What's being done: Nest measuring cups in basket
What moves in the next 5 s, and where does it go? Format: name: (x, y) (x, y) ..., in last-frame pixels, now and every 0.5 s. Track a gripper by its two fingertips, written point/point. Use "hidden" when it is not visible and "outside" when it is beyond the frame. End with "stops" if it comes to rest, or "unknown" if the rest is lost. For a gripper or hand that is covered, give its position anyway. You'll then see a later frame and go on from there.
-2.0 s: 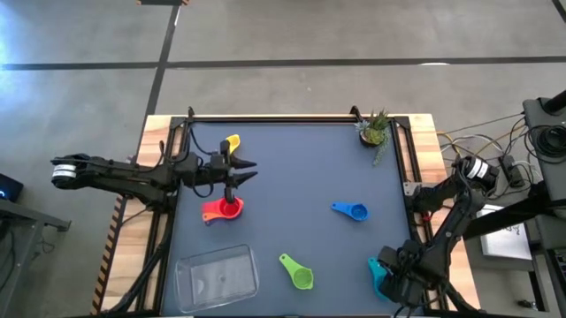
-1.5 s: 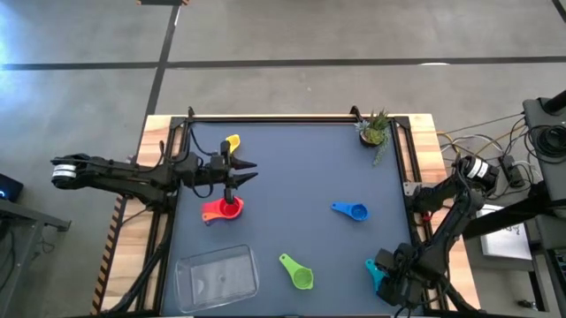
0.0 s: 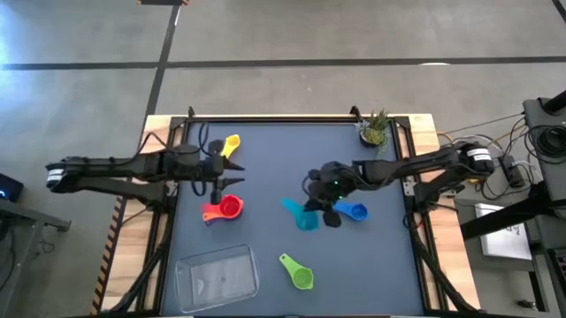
teal measuring cup: (302, 216) (287, 212) (279, 208) (277, 208) (277, 207) (278, 207) (264, 203) (242, 197) (228, 194) (227, 199) (223, 206)
robot's left gripper: (245, 170)/(245, 178) (258, 175)/(256, 189) (263, 184)/(260, 196) (264, 189)/(261, 200) (263, 192)/(262, 196) (262, 194)/(262, 194) (249, 192)/(249, 192) (217, 180)/(217, 180) (209, 185)/(209, 185) (211, 189)/(211, 189) (207, 200)/(207, 202)
robot's right gripper: (302, 209)/(302, 209) (287, 204)/(287, 204) (278, 201)/(278, 201) (278, 200)/(278, 200) (277, 199)/(277, 199) (278, 198)/(277, 198) (280, 189)/(279, 182) (283, 180)/(282, 171) stops

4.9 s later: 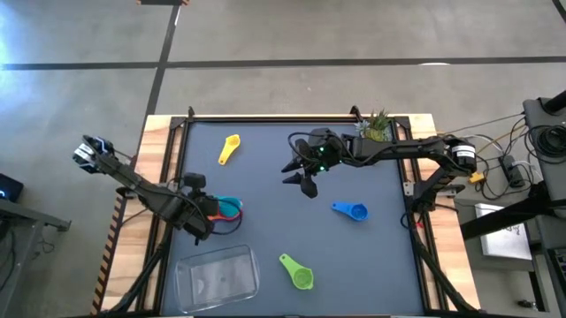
teal measuring cup: (224, 206) (222, 207) (223, 207) (223, 207) (224, 208) (224, 209) (224, 211) (236, 213) (251, 213) (261, 208) (269, 204)
red measuring cup: (225, 207) (225, 208) (225, 208) (225, 208) (225, 208) (226, 211) (227, 214) (239, 217) (254, 216) (263, 211) (271, 207)
orange measuring cup: (225, 209) (225, 209) (225, 209) (225, 209) (225, 209) (226, 213) (228, 217) (241, 219) (256, 217) (265, 213) (272, 209)
purple measuring cup: (225, 212) (225, 212) (225, 212) (225, 212) (225, 212) (227, 215) (230, 219) (242, 220) (258, 219) (267, 215) (274, 212)
robot's left gripper: (207, 199)/(207, 200) (216, 199)/(216, 208) (211, 186)/(212, 191) (215, 181)/(216, 183) (216, 185)/(217, 187) (213, 204)/(214, 206) (207, 207)/(208, 209) (225, 219)/(226, 220) (246, 218)/(246, 220) (256, 206)/(257, 208) (254, 186)/(255, 188)
robot's right gripper: (283, 179)/(282, 171) (283, 179)/(282, 171) (285, 185)/(284, 176) (286, 187)/(284, 178) (287, 188)/(285, 179) (287, 188)/(285, 179) (287, 193)/(285, 184) (290, 197)/(287, 188) (293, 200)/(290, 191) (295, 207)/(293, 198) (294, 207)/(293, 199)

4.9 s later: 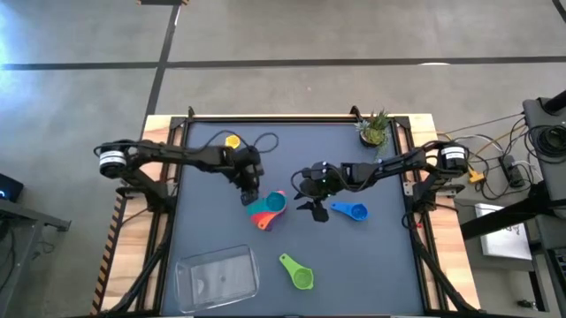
green measuring cup: (298, 273) (298, 273) (298, 273) (298, 273) (298, 273) (298, 273) (298, 273) (299, 272) (296, 265) (286, 237) (279, 216)
robot's left gripper: (258, 191)/(258, 193) (245, 171)/(246, 173) (244, 172)/(244, 174) (253, 172)/(253, 174) (253, 181)/(254, 183) (254, 183)/(254, 185) (254, 183)/(254, 185) (254, 183)/(254, 185) (254, 183)/(254, 185) (253, 184)/(253, 186) (246, 180)/(246, 182)
robot's right gripper: (295, 207)/(293, 199) (294, 208)/(293, 202) (297, 219)/(295, 215) (302, 236)/(302, 236) (304, 256)/(302, 252) (301, 265)/(297, 253) (304, 272)/(300, 260) (304, 274)/(301, 264) (301, 256)/(301, 256) (294, 232)/(294, 232) (278, 195)/(278, 195)

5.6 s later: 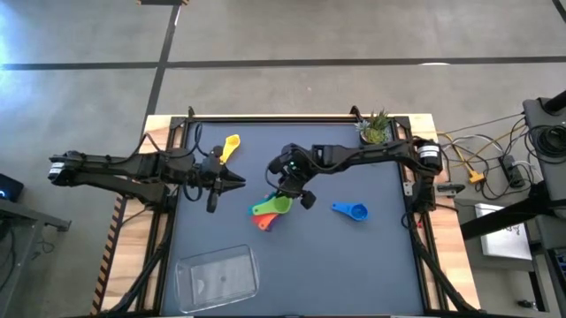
blue measuring cup: (352, 210) (352, 210) (352, 210) (352, 210) (352, 210) (352, 210) (351, 210) (352, 210) (353, 210) (346, 211) (319, 203)
robot's left gripper: (245, 181)/(245, 183) (246, 181)/(246, 183) (246, 181)/(246, 184) (245, 184)/(245, 186) (250, 185)/(250, 187) (254, 183)/(254, 186) (258, 186)/(258, 189) (262, 186)/(262, 188) (254, 179)/(255, 182) (245, 176)/(245, 179) (246, 175)/(246, 177)
robot's right gripper: (275, 195)/(275, 195) (273, 194)/(273, 194) (274, 193)/(271, 189) (291, 199)/(289, 195) (319, 211)/(318, 207) (347, 209)/(347, 205) (354, 207)/(356, 198) (359, 211)/(364, 202) (361, 212)/(366, 205) (359, 209)/(359, 209) (322, 188)/(322, 188)

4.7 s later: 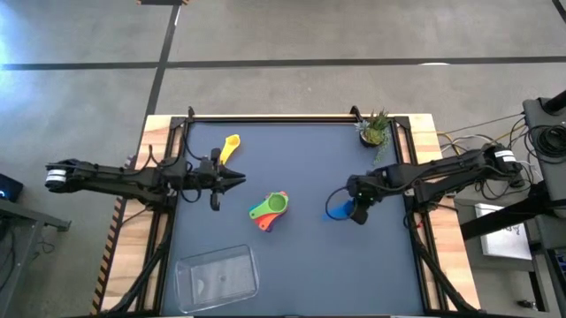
blue measuring cup: (342, 211) (303, 198) (294, 202) (284, 206) (274, 209) stops
robot's left gripper: (246, 177)/(246, 179) (245, 172)/(245, 174) (241, 173)/(242, 175) (241, 175)/(241, 177) (242, 176)/(242, 178) (240, 172)/(241, 173) (233, 157)/(235, 159) (235, 142)/(243, 151) (230, 143)/(238, 151) (223, 143)/(234, 152) (221, 143)/(231, 151)
robot's right gripper: (350, 204)/(350, 203) (307, 183)/(307, 183) (280, 187)/(280, 187) (277, 187)/(277, 186) (275, 189)/(275, 189) (276, 185)/(276, 185) (282, 192)/(282, 192) (308, 187)/(308, 186) (317, 190)/(317, 190) stops

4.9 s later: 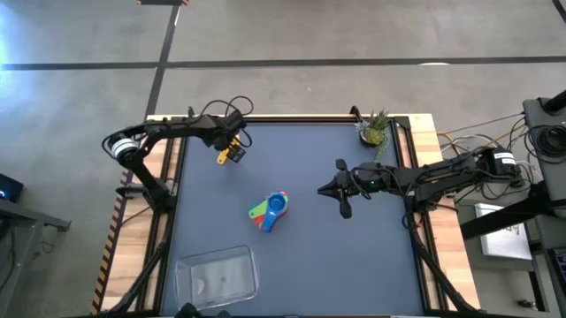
robot's left gripper: (221, 143)/(231, 151) (221, 144)/(230, 151) (223, 142)/(230, 150) (232, 143)/(239, 151) (234, 143)/(239, 149) (236, 145)/(238, 148) (237, 146)/(237, 147) (245, 147)/(245, 148) (238, 143)/(244, 148) (236, 141)/(241, 147) (231, 134)/(236, 139)

